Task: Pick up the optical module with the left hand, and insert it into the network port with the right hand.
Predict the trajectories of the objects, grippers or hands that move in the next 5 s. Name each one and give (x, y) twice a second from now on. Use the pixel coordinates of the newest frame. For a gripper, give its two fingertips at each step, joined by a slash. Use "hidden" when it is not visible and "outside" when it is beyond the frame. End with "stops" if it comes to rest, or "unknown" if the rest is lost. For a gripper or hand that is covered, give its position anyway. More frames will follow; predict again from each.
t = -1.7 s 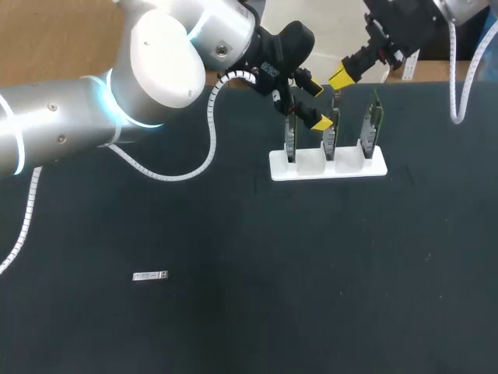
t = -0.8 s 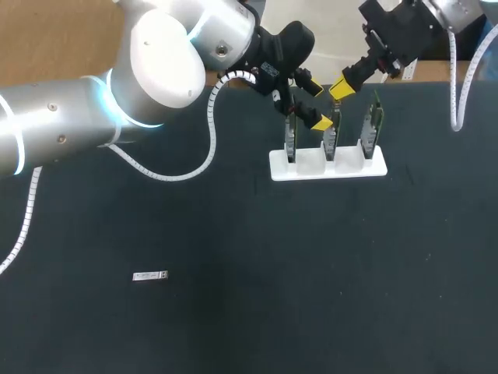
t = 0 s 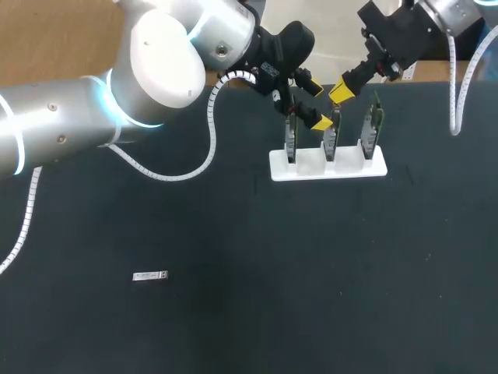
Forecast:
robot's left gripper: (319, 93)/(327, 124) (319, 93)/(327, 124) (319, 93)/(327, 124) (319, 93)/(327, 124) (319, 93)/(327, 124) (319, 93)/(327, 124) (319, 93)/(327, 124) (319, 93)/(327, 124) (319, 92)/(327, 123) (311, 35)/(319, 73) (239, 37)/(248, 82)
robot's right gripper: (333, 98)/(333, 98) (332, 97)/(332, 97) (349, 80)/(349, 80) (386, 89)/(386, 89) (407, 90)/(407, 90) (404, 92)/(404, 92) (397, 93)/(397, 93) (395, 92)/(394, 91) (400, 102)/(390, 84) stops

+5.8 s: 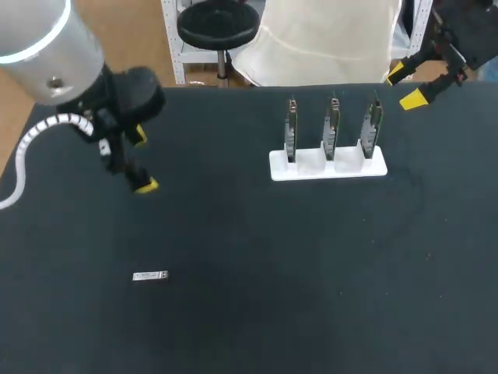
robot's left gripper: (140, 142)/(151, 184) (137, 196)/(143, 237) (140, 239)/(146, 282) (140, 254)/(143, 299) (140, 260)/(142, 305) (141, 262)/(142, 306) (142, 267)/(143, 310) (142, 269)/(142, 312) (142, 268)/(142, 311) (145, 280)/(145, 295) (149, 275)/(149, 281)

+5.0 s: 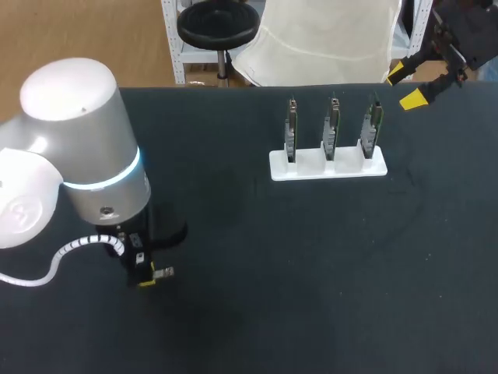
silver optical module with white label: (156, 274) (175, 199) (194, 123) (235, 74) (286, 48) (328, 37) (363, 37) (378, 44) (381, 52) (383, 59) (385, 63)
robot's left gripper: (149, 275)/(149, 281) (160, 196)/(162, 201) (188, 124)/(191, 129) (233, 75)/(235, 80) (282, 54)/(284, 59) (322, 42)/(324, 48) (358, 43)/(359, 48) (374, 52)/(375, 57) (377, 57)/(379, 61) (379, 66)/(381, 70) (382, 70)/(384, 74)

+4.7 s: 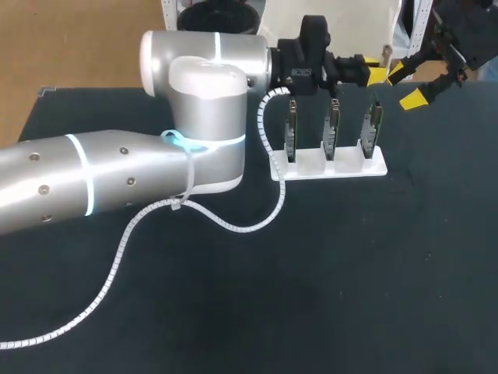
robot's left gripper: (382, 68)/(383, 72) (383, 73)/(385, 76) (381, 76)/(383, 80) stops
robot's right gripper: (401, 104)/(389, 82) (401, 104)/(389, 82) (401, 104)/(389, 82) (401, 104)/(389, 82) (401, 104)/(389, 82) (401, 104)/(389, 82) (401, 104)/(389, 82) (401, 104)/(389, 82) (404, 94)/(392, 70) (397, 82)/(384, 54) (396, 78)/(380, 50)

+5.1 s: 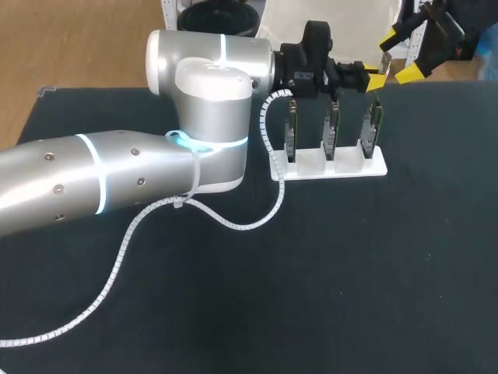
robot's left gripper: (380, 76)/(382, 79) (380, 76)/(382, 79) (380, 76)/(382, 79) (380, 76)/(382, 79) (380, 76)/(382, 79) (380, 75)/(382, 79) (376, 68)/(386, 88) (374, 63)/(387, 93) (366, 74)/(379, 104) (365, 82)/(377, 112) (362, 88)/(375, 117)
robot's right gripper: (396, 78)/(381, 49) (398, 77)/(380, 50) (394, 75)/(377, 47) (391, 74)/(374, 47) (385, 65)/(378, 53) (383, 63)/(380, 59) stops

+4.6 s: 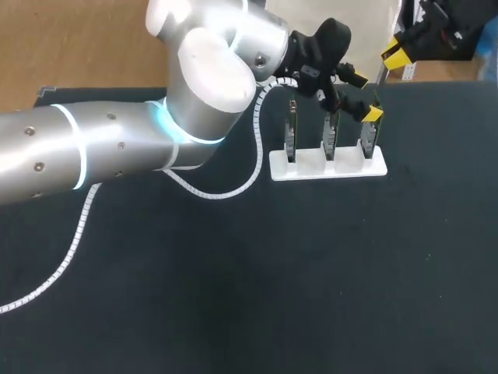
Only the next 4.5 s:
silver optical module with white label: (384, 69) (384, 71) (384, 72) (382, 77) (380, 83) (379, 87) stops
robot's right gripper: (385, 64)/(382, 60) (386, 65)/(383, 61) (385, 66)/(383, 62) (383, 71)/(380, 67) (382, 77)/(380, 73) (381, 82)/(379, 77) (381, 83)/(379, 79) (382, 79)/(380, 75) (382, 82)/(380, 77) (380, 84)/(379, 79)

